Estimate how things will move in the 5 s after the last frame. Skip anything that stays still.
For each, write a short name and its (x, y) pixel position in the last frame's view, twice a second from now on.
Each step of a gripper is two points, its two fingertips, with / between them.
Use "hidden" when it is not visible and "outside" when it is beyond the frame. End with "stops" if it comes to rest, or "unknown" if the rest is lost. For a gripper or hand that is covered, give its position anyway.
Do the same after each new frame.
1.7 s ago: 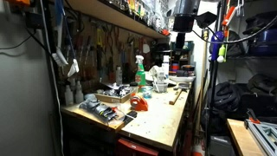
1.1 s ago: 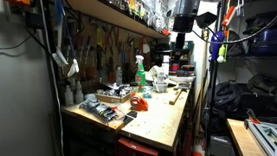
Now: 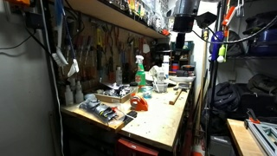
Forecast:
gripper: (176, 59)/(176, 61) (176, 58)/(176, 61) (171, 61)/(168, 65) (169, 66)/(166, 71) (158, 66)/(152, 68) (147, 72)/(139, 75) (144, 76)/(136, 79) (144, 76)/(135, 79) (142, 81)/(132, 84) (139, 84)/(130, 87) (138, 86)/(132, 88)

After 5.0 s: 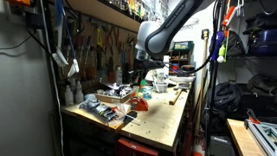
small shiny metal part: (134, 91) (144, 82) (153, 72) (159, 66) (163, 63) (170, 61) (181, 62) (189, 63) (188, 65) (187, 68) (188, 68)
gripper: (138, 86)/(132, 88) (143, 77)/(137, 79) (159, 61)/(154, 62) (161, 57)/(156, 57) (173, 54)/(167, 55) (173, 55)/(167, 57) (184, 55)/(178, 58) (190, 55)/(184, 59) (189, 60)/(184, 63) stops

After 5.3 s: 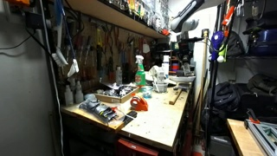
small shiny metal part: (187, 68) (185, 70) (185, 74) (185, 77) (185, 79) (183, 81) (182, 81) (182, 81) (182, 80) (181, 79) (179, 78)
gripper: (189, 64)/(184, 65) (188, 65)/(182, 66) (187, 70)/(181, 71) (189, 72)/(183, 74) (189, 74)/(183, 76) (186, 75)/(180, 77) (177, 76)/(172, 77) (179, 74)/(174, 76) (182, 73)/(177, 75) (182, 73)/(178, 76) (180, 73)/(176, 75)

